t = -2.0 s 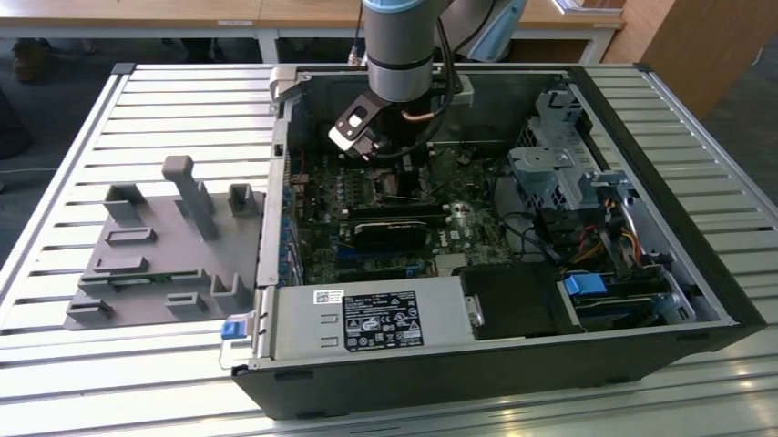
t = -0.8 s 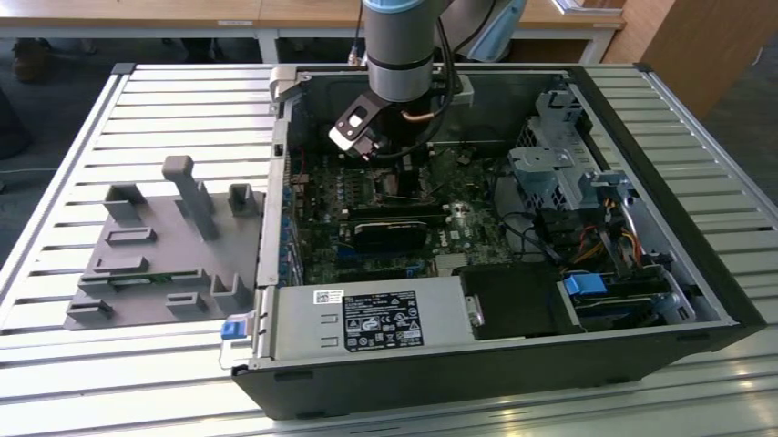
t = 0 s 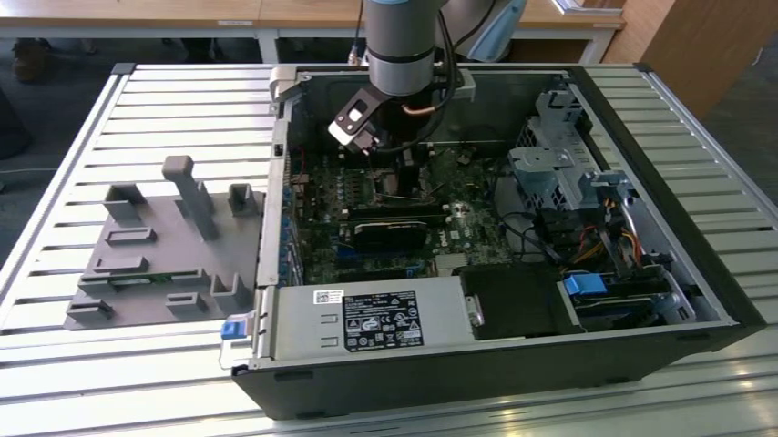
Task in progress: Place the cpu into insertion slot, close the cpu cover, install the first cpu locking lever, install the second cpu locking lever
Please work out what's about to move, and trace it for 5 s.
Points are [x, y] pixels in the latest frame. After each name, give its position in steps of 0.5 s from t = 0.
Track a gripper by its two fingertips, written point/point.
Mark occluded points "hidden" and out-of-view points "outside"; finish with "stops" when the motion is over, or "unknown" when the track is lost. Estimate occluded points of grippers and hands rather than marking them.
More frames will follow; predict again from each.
gripper: [403, 203]/[399, 178] [402, 199]/[399, 181] [401, 195]/[399, 185] [400, 192]/[400, 188] [400, 189]/[400, 188] [400, 188]/[400, 187] [400, 186]/[400, 185] [401, 183]/[400, 182] [401, 181]/[401, 180] [401, 178]/[401, 177] [402, 169]/[402, 168]

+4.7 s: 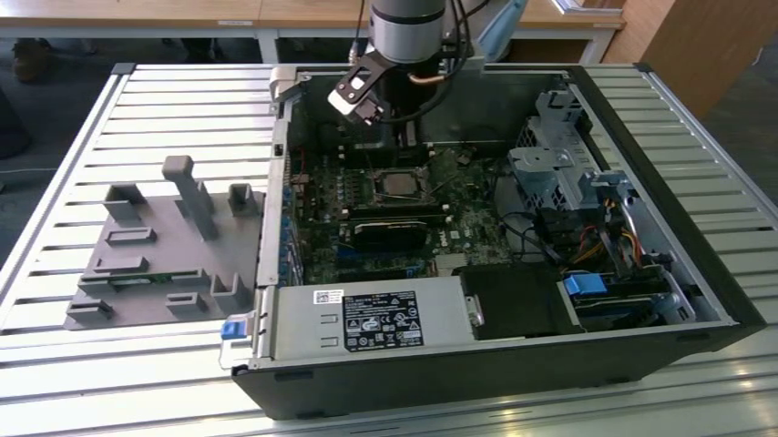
gripper: [401, 175]/[401, 174] [403, 163]/[403, 162] [403, 161]/[403, 160] [404, 166]/[404, 165] [415, 166]/[415, 166] [425, 166]/[425, 165] [429, 165]/[429, 164] [433, 164]/[433, 163] [440, 164]/[439, 164] [444, 164]/[444, 163] [448, 164]/[447, 163]

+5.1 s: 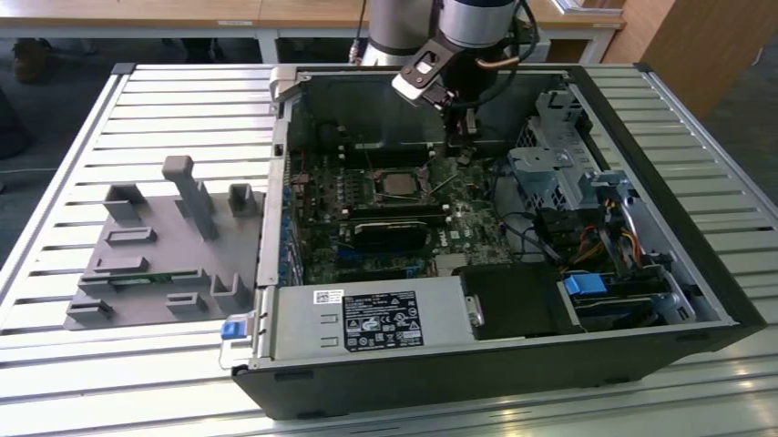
gripper: [448, 164]/[448, 163] [451, 164]/[451, 163] [454, 164]/[453, 163] [456, 163]/[456, 163] [459, 163]/[458, 162] [461, 163]/[460, 162] [463, 164]/[462, 163] stops

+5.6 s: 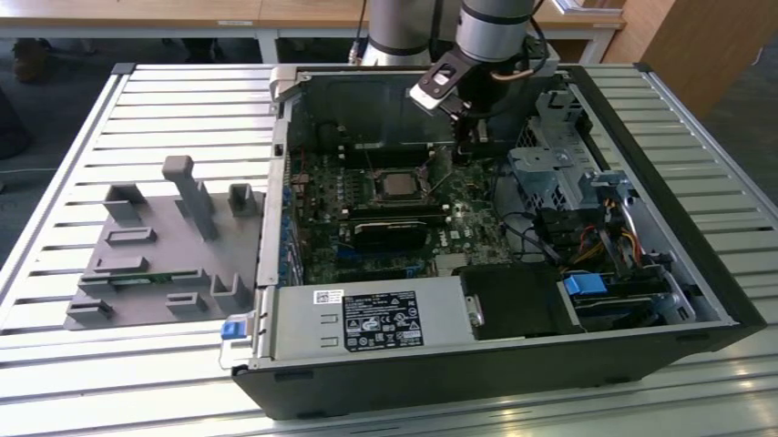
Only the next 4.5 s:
metal CPU socket cover: [439, 170] [434, 169] [430, 168] [425, 168] [419, 172] [412, 176] [405, 180] [400, 183] stops
gripper: [457, 170]/[457, 169] [454, 170]/[454, 169] [449, 171]/[448, 170] [442, 171]/[442, 170] [436, 172]/[436, 171] stops

